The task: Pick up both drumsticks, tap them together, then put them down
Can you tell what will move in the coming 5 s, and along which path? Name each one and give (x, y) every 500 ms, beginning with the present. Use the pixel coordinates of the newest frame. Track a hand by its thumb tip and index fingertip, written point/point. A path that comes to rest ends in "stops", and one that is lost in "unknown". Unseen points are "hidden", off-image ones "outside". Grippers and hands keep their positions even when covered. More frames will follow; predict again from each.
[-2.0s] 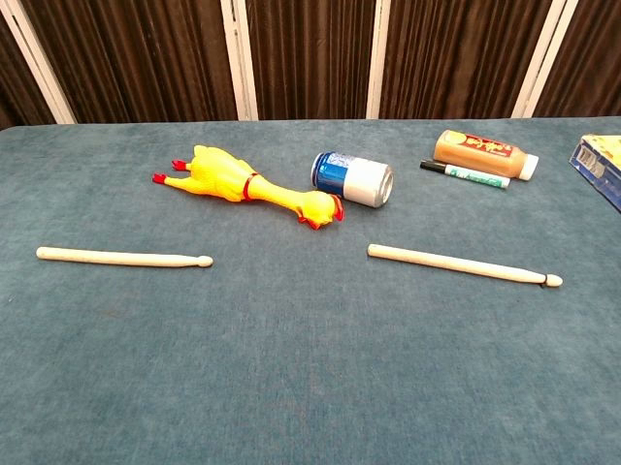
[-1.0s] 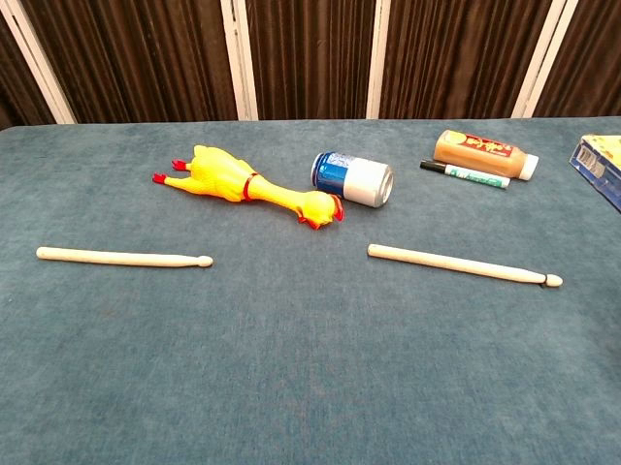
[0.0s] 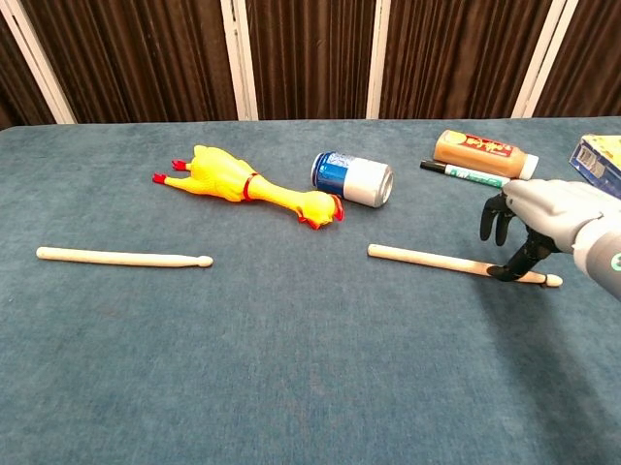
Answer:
wooden drumstick with black band: (464, 265) (464, 265) (464, 265) (464, 265) (461, 265) (460, 262) (454, 241) (465, 160) (498, 53) (537, 12) (532, 22)
right robot hand: (488, 270)/(484, 238) (483, 281)/(483, 256) (478, 275)/(480, 256) (477, 278)/(479, 260) (473, 278)/(476, 260) (469, 275)/(472, 257) (462, 255)/(467, 235) (480, 181)/(485, 157) (515, 79)/(524, 55) (542, 33)/(554, 9) (542, 45)/(553, 22)

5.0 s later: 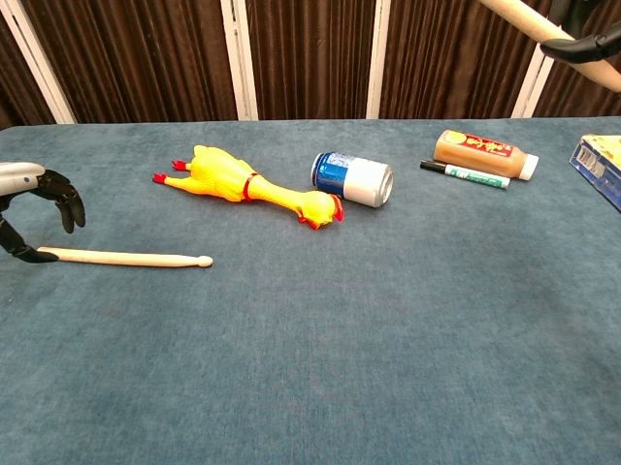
wooden drumstick with black band: (532, 23) (537, 24) (535, 30) (528, 34) (534, 36) (540, 34) (540, 31) (532, 34) (485, 39) (422, 33) (399, 9)
plain wooden drumstick: (124, 259) (124, 259) (122, 261) (120, 260) (119, 259) (118, 259) (115, 254) (107, 214) (121, 143) (158, 87) (194, 53)
left robot hand: (56, 258)/(82, 225) (88, 268)/(106, 243) (80, 273)/(90, 254) (80, 273)/(85, 256) (84, 274)/(87, 257) (88, 274)/(88, 257) (86, 270)/(85, 253) (77, 235)/(76, 215) (89, 176)/(85, 152) (127, 133)/(115, 113) (169, 105)/(154, 86)
right robot hand: (542, 46)/(553, 23) (551, 49)/(562, 26) (552, 57)/(562, 33) (547, 61)/(558, 37) (554, 62)/(565, 38) (558, 58)/(569, 35) (559, 55)/(570, 32) (551, 57)/(562, 33) (502, 61)/(514, 37) (436, 52)/(448, 33) (410, 16)/(424, 9)

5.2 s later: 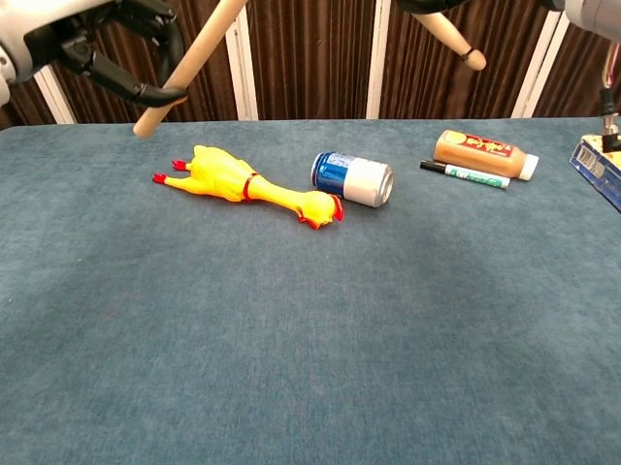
wooden drumstick with black band: (390, 0) (375, 0) (370, 3) (370, 4) (379, 18) (409, 48) (426, 56) (435, 67) (442, 111) (445, 196) (444, 233)
plain wooden drumstick: (208, 39) (243, 30) (269, 32) (251, 27) (205, 45) (56, 143) (3, 214) (42, 241) (80, 243) stops
left robot hand: (185, 94)/(170, 76) (222, 80)/(207, 64) (251, 78)/(233, 62) (247, 86)/(234, 64) (214, 108)/(206, 81) (80, 173)/(78, 141) (0, 260)/(0, 234) (15, 252)/(25, 227) (19, 222)/(45, 189) (0, 176)/(34, 127) outside
right robot hand: (400, 2)/(414, 0) (385, 18)/(404, 0) (381, 23)/(400, 4) (382, 24)/(399, 4) (391, 38)/(401, 15) (427, 70)/(435, 47) (447, 79)/(455, 56) (457, 88)/(464, 66) (461, 128)/(463, 105) (457, 207)/(452, 184) (457, 229)/(448, 214)

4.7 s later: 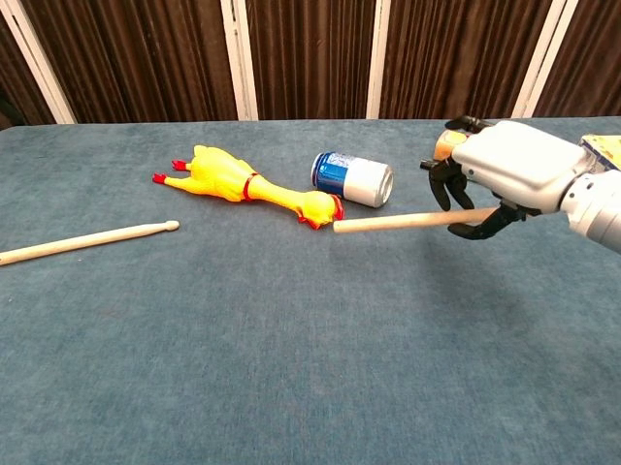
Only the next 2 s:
wooden drumstick with black band: (440, 219) (446, 243) (444, 235) stops
right robot hand: (449, 229)/(446, 208) (462, 230)/(448, 218) (481, 238)/(441, 177) (538, 206)/(518, 107) outside

